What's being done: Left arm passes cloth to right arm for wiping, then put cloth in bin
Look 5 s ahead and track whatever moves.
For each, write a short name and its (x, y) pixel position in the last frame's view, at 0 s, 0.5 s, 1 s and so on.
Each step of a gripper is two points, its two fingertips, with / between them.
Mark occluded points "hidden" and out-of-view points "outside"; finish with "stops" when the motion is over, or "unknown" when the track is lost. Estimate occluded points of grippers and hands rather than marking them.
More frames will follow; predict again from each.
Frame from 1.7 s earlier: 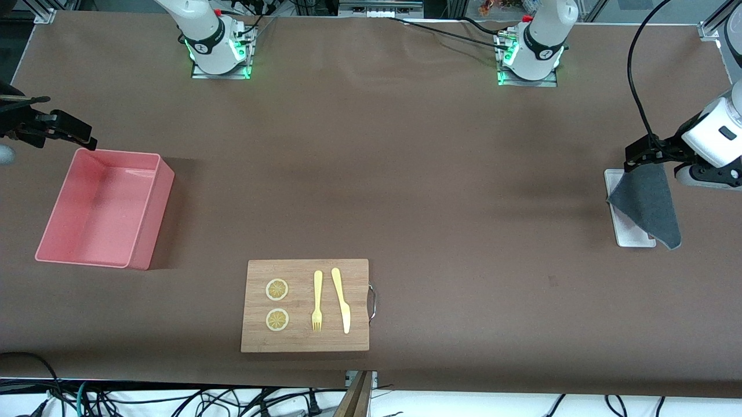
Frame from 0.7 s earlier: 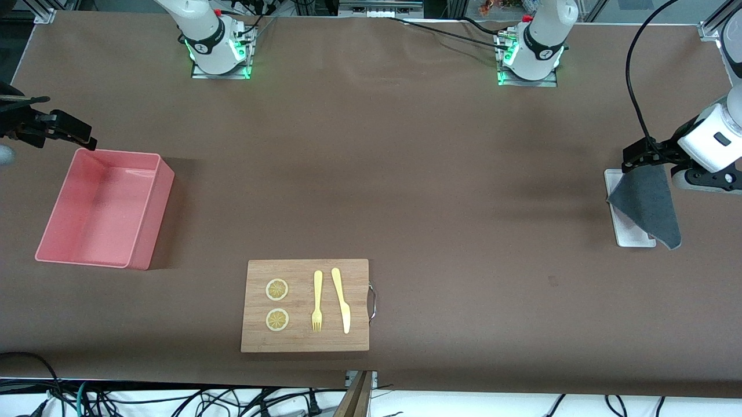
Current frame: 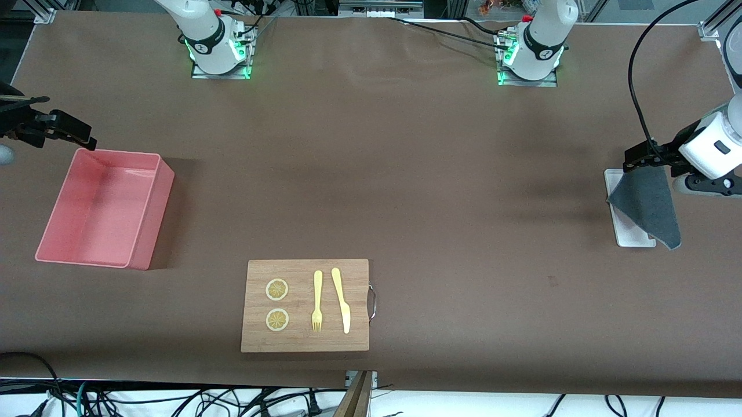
robot's left gripper: (626, 168)/(670, 172) (649, 172)/(692, 175) (693, 169)/(732, 175) (721, 184)/outside (685, 206)/(712, 212) (667, 209)/(687, 214) (659, 208)/(673, 211) (654, 208)/(664, 210) (653, 208)/(659, 209) (655, 209)/(655, 209) (672, 209)/(672, 210)

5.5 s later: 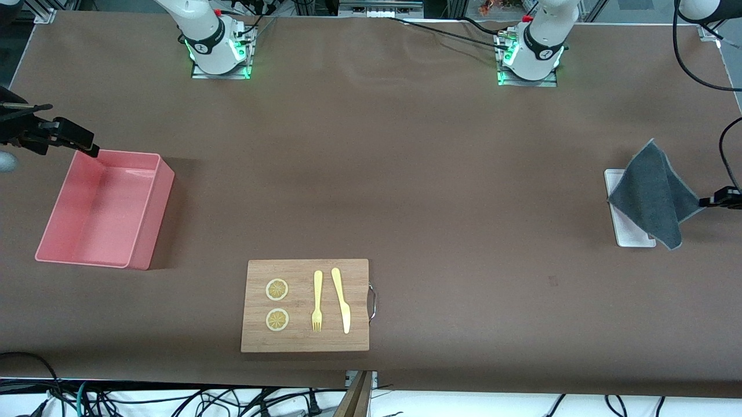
gray cloth: (655, 195) (654, 201) (638, 208) (545, 205) (435, 186) (381, 176) (342, 173) (335, 174) (341, 174) stops
robot's left gripper: (701, 203)/(702, 203) (715, 194)/(715, 194) (681, 186)/(682, 186) (571, 170)/(571, 170) (458, 150)/(459, 150) (382, 133)/(383, 133) (332, 130)/(332, 130) (326, 131)/(326, 131) (329, 135)/(330, 135) stops
robot's right gripper: (48, 150)/(95, 153) (65, 157)/(110, 158) (106, 164)/(146, 169) (168, 181)/(204, 193) (199, 189)/(233, 206) (251, 198)/(279, 219) (273, 197)/(297, 222) (300, 185)/(321, 212) (302, 184)/(325, 208) (305, 179)/(332, 199) (303, 182)/(328, 205)

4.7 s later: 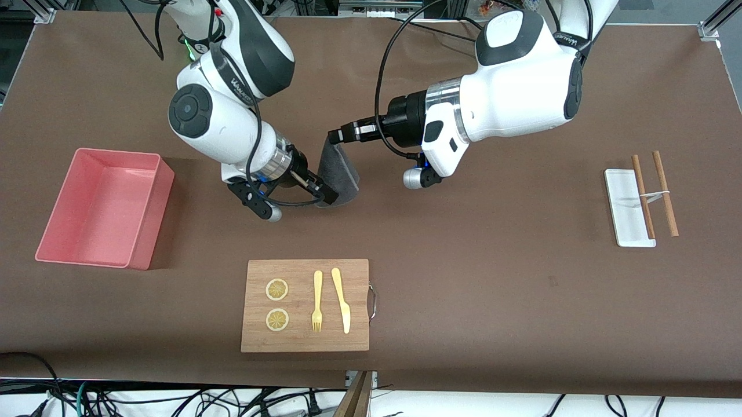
gray cloth: (336, 176) (345, 177) (345, 180) (346, 179) (349, 178) (350, 181) (351, 180) (351, 175) (340, 183) (325, 196) (328, 196)
robot's left gripper: (330, 136)/(331, 135) (333, 139)/(334, 139) (335, 141)/(336, 141) (336, 141)/(337, 141) (339, 143)/(339, 143) (339, 142)/(339, 142) (339, 142)/(339, 142) (339, 140)/(340, 140) (338, 141)/(345, 139) (375, 145)/(401, 137) (465, 132)/(495, 126)
robot's right gripper: (307, 177)/(333, 198) (304, 186)/(328, 209) (311, 188)/(331, 214) (318, 178)/(338, 204) (324, 177)/(340, 201) (327, 173)/(339, 191) (334, 172)/(345, 190) (343, 179)/(343, 179) (342, 181)/(342, 182) (323, 190)/(323, 191) (316, 189)/(316, 190)

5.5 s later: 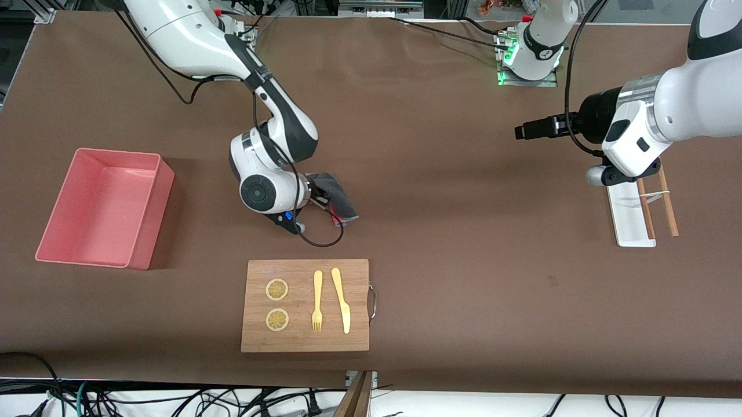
gray cloth: (332, 197) (299, 203) (250, 206) (250, 205) (276, 204) (314, 201) (340, 200) (296, 206) (236, 209) (191, 204) (154, 197)
robot's left gripper: (516, 132)/(552, 126) (559, 132)/(598, 130) (589, 137)/(630, 135) (586, 156)/(629, 155) (542, 134)/(588, 146) (585, 177)/(631, 182) (594, 151)/(639, 154) (590, 147)/(636, 151) (582, 157)/(628, 162) (584, 163)/(629, 168) (585, 164)/(631, 169)
robot's right gripper: (318, 189)/(318, 189) (262, 204)/(262, 205) (201, 207)/(202, 207) (218, 209)/(218, 209) (277, 210)/(278, 210) (321, 204)/(321, 204) (333, 202)/(334, 203) (264, 208)/(264, 208) (205, 202)/(205, 202) (137, 163)/(138, 163) (54, 149)/(55, 149)

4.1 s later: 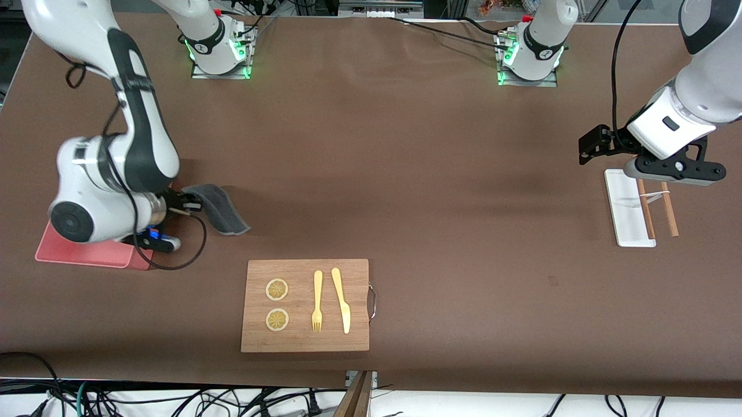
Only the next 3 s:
gray cloth: (218, 209) (181, 202) (143, 195) (116, 193) (119, 199) stops
robot's right gripper: (192, 194)/(193, 194) (106, 154)/(107, 154) (54, 155)/(54, 155) (85, 181)/(86, 181) (73, 190)/(91, 189) (33, 158)/(76, 151) (57, 142)/(104, 140)

